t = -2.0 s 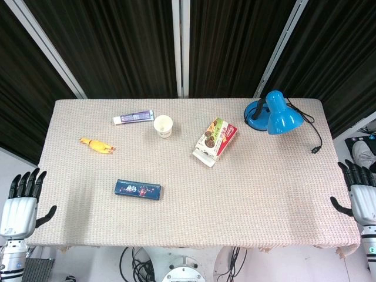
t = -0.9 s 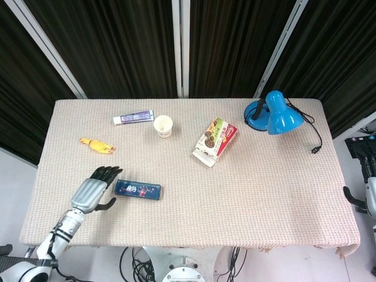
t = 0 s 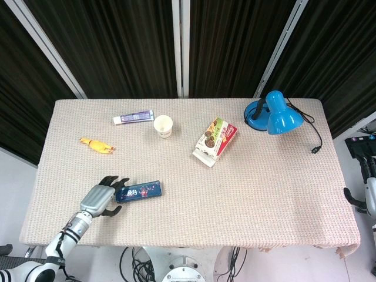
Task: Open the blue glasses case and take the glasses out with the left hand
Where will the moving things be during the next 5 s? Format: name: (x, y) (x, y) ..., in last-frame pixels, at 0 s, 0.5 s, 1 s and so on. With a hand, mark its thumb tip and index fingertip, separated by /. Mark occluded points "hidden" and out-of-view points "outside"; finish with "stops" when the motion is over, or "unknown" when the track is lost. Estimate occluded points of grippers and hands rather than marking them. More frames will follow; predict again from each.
blue glasses case: (138, 192) (138, 192) (138, 192) (138, 192) (138, 192) (139, 191) (139, 189) (137, 185) (136, 182) stops
left robot hand: (121, 207)/(129, 179) (132, 201)/(140, 170) (140, 200)/(149, 171) (139, 200)/(146, 170) (139, 199)/(146, 170) (138, 200)/(145, 169) (135, 198)/(144, 170) (133, 185)/(139, 159) (128, 160)/(127, 132) (118, 191)/(124, 168) (118, 203)/(126, 182)

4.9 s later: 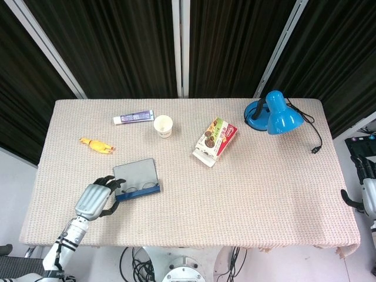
blue glasses case: (136, 180) (135, 181) (137, 190) (152, 201) (155, 203) (146, 201) (132, 203) (125, 208) (121, 216) (120, 219) (120, 219)
thin-framed glasses: (139, 189) (140, 190) (146, 192) (160, 196) (163, 197) (154, 196) (138, 198) (128, 200) (122, 206) (120, 209) (120, 209)
left robot hand: (118, 202)/(126, 181) (120, 209)/(128, 187) (136, 218)/(147, 196) (162, 216)/(176, 194) (167, 199)/(182, 177) (161, 191)/(173, 170) (146, 188)/(156, 167) (132, 187)/(140, 167) (121, 191)/(127, 172) (122, 195)/(126, 175) (121, 202)/(125, 181)
right robot hand: (342, 190)/(351, 156) (344, 190)/(356, 158) (342, 190)/(351, 157) (340, 191)/(348, 158) (340, 192)/(348, 159) (339, 191)/(347, 158) (337, 191)/(344, 158) (335, 191)/(342, 158) (333, 191)/(340, 158) (333, 191)/(339, 158) (334, 188)/(341, 155)

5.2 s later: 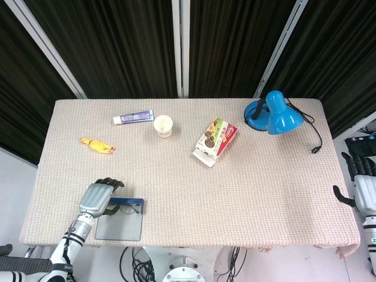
blue glasses case: (120, 219) (120, 219) (120, 219) (122, 216) (125, 205) (127, 195) (129, 186) (131, 178) stops
thin-framed glasses: (120, 209) (120, 209) (120, 208) (122, 205) (124, 195) (125, 195) (126, 196) (128, 188) stops
left robot hand: (119, 206)/(123, 186) (119, 205)/(121, 192) (122, 204)/(124, 194) (123, 202)/(124, 194) (125, 192)/(126, 184) (128, 182)/(129, 175) (130, 174)/(132, 167) (131, 170)/(133, 153) (129, 180)/(132, 150) (126, 191)/(128, 171) (126, 189)/(128, 176)

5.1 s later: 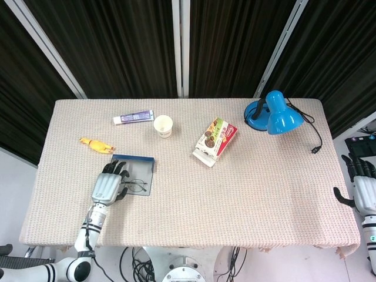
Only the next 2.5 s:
thin-framed glasses: (128, 185) (127, 186) (128, 189) (133, 200) (137, 214) (139, 213)
left robot hand: (126, 188)/(129, 176) (126, 188)/(127, 181) (127, 190)/(127, 187) (132, 200)/(132, 197) (136, 214)/(139, 203) (132, 217)/(138, 187)

